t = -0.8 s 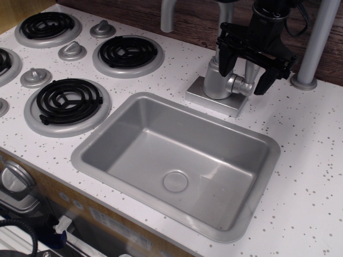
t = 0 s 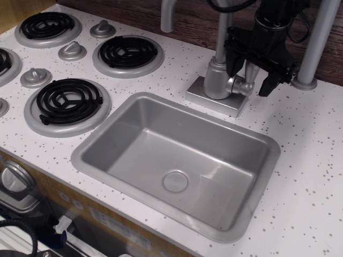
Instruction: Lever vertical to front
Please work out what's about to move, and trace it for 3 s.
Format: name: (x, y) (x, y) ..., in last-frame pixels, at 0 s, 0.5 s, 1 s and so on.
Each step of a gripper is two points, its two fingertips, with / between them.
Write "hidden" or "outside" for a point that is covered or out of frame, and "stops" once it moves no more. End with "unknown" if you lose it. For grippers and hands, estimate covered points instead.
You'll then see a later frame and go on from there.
silver faucet lever: (251, 74) (251, 74) (251, 74) (246, 80) (243, 86) (242, 93) (240, 99)
black robot gripper: (230, 77)/(263, 96) (237, 65)/(264, 84) (243, 63)/(259, 76) (237, 73)/(254, 84) (230, 84)/(250, 94) (223, 95)/(250, 107) (215, 107)/(250, 121)

